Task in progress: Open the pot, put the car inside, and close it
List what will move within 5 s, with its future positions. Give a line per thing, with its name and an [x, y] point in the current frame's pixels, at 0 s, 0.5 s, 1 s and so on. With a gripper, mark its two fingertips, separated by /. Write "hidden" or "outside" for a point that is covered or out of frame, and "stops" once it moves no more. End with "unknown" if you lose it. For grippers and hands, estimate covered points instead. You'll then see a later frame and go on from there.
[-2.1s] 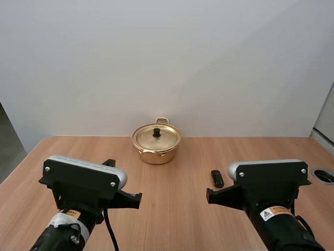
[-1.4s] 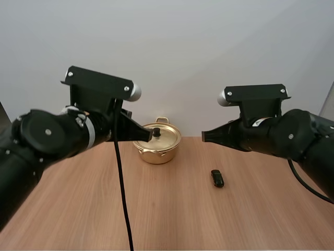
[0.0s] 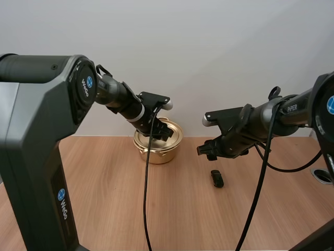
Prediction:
gold pot lid with black knob: [158, 134] [158, 135] [157, 135] [155, 105] [153, 58] [149, 31] [144, 20] [142, 30] [147, 69] [153, 108] [156, 128]
black toy car: [217, 178] [217, 178] [217, 178] [217, 177] [217, 171] [193, 140] [163, 133] [160, 145] [159, 146] stops
robot's left gripper: [156, 135]/[168, 140] [155, 130]/[166, 135] [158, 133]/[164, 135] [155, 100]/[162, 103] [153, 48]/[161, 52] [148, 17]/[158, 20] [131, 3]/[142, 5] [135, 3]/[146, 4] [142, 41]/[151, 43] [155, 107]/[162, 109] [155, 122]/[161, 124]
robot's right gripper: [209, 155]/[231, 152] [209, 155]/[231, 152] [208, 163]/[229, 160] [208, 177]/[229, 174] [213, 179]/[223, 178] [191, 132]/[201, 130] [162, 142]/[171, 139] [167, 133]/[174, 131] [223, 119]/[223, 119] [227, 118]/[227, 118] [227, 117]/[228, 117]

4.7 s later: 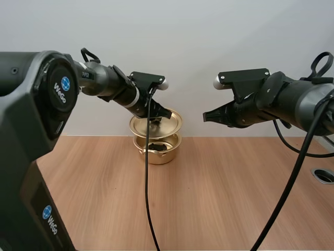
gold pot lid with black knob: [156, 123] [156, 131] [157, 135] stops
robot's left gripper: [155, 117]/[162, 119] [155, 127]/[162, 129] [154, 127]/[165, 130] [137, 94]/[137, 94] [148, 111]/[148, 111] [138, 129]/[138, 129] [88, 141]/[88, 141] [72, 131]/[72, 131] [113, 154]/[113, 154] [131, 181]/[131, 181] [128, 178]/[128, 178]
robot's right gripper: [227, 117]/[227, 117] [227, 117]/[227, 117] [227, 118]/[227, 118] [223, 118]/[223, 118] [240, 120]/[240, 120] [243, 148]/[243, 148] [245, 156]/[245, 156] [247, 166]/[247, 166] [234, 185]/[234, 185] stops

